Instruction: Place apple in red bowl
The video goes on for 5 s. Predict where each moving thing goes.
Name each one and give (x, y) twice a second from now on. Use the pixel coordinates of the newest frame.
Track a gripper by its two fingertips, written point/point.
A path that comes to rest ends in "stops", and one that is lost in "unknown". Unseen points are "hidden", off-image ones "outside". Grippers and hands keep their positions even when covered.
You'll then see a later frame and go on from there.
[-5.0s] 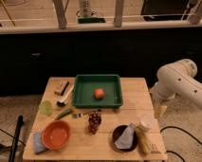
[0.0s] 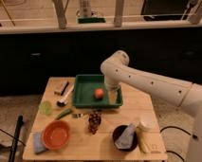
robot gripper: (112, 104)/(112, 96) (112, 103)/(112, 96) (112, 103)/(111, 95) (112, 102)/(111, 95) (111, 102)/(111, 94) (111, 101)/(110, 93) (111, 101)/(110, 93) (111, 100)/(110, 92) (110, 100)/(109, 92) (110, 99)/(108, 91) (106, 101)/(102, 91)

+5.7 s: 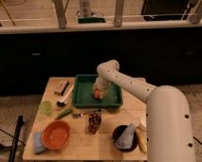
red apple: (99, 94) (96, 96) (93, 98) (90, 101) (86, 103) (83, 106) (80, 108) (77, 111) (74, 113) (70, 116) (67, 119)
robot gripper: (102, 99)/(95, 91) (99, 102)/(91, 94) (96, 104)/(88, 96) (94, 106)/(84, 99) (91, 108)/(81, 101) (89, 111)/(77, 104) (86, 113)/(73, 107) (83, 115)/(70, 109) (81, 117)/(66, 112) (78, 120)/(63, 115) (75, 123)/(59, 119)

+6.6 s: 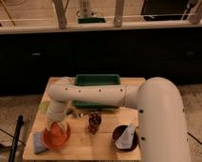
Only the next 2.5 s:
red apple: (56, 129) (56, 130) (57, 130) (58, 132) (58, 134) (59, 136)
robot gripper: (64, 131)/(49, 130) (65, 132)/(49, 130) (66, 133)/(50, 131) (67, 132)/(48, 129) (67, 132)/(46, 127) (68, 132)/(44, 125)

